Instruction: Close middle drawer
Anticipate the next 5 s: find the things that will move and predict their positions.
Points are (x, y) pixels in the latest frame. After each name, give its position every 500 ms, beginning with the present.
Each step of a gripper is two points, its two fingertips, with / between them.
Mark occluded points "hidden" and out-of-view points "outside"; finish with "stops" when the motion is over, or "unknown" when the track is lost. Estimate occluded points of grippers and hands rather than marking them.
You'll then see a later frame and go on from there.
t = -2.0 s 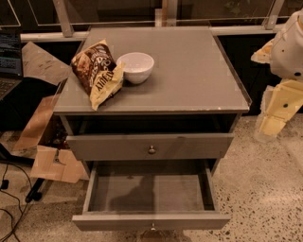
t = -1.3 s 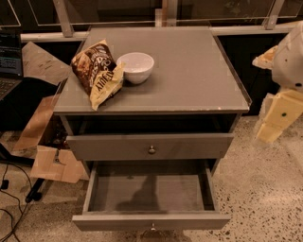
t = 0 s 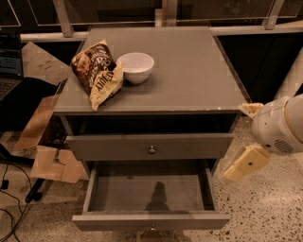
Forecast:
robot gripper: (223, 181)/(239, 107) (213, 190)/(228, 121) (209, 194)/(227, 127) (205, 201)/(232, 135) (194, 214)/(230, 154) (187, 218)/(221, 170) (184, 212)/(205, 179) (190, 198)/(196, 189) (192, 197)/(193, 194) (190, 202)/(191, 198) (187, 210)/(189, 207)

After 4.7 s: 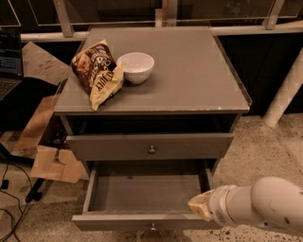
gray wooden drawer with metal knob: (151, 197) (151, 197) (151, 197) (151, 197) (151, 197) (151, 194) (151, 190) (151, 186) (151, 182) (151, 176) (151, 172)
robot gripper: (188, 205)/(190, 201) (186, 213)/(188, 210) (185, 224)/(187, 220) (184, 232)/(186, 227) (185, 234)/(186, 231) (184, 231)/(186, 227) (183, 226)/(185, 223) (183, 220)/(185, 217) (184, 213)/(185, 210) (183, 206)/(185, 203) (184, 199)/(186, 196)

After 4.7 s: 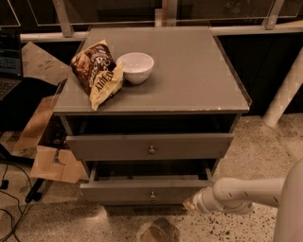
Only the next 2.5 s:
gray wooden drawer with metal knob: (151, 174) (151, 171) (151, 168) (151, 165) stops
robot gripper: (183, 204)/(185, 201) (185, 197)/(187, 194) (187, 189)/(189, 187) (188, 184)/(190, 182) stops

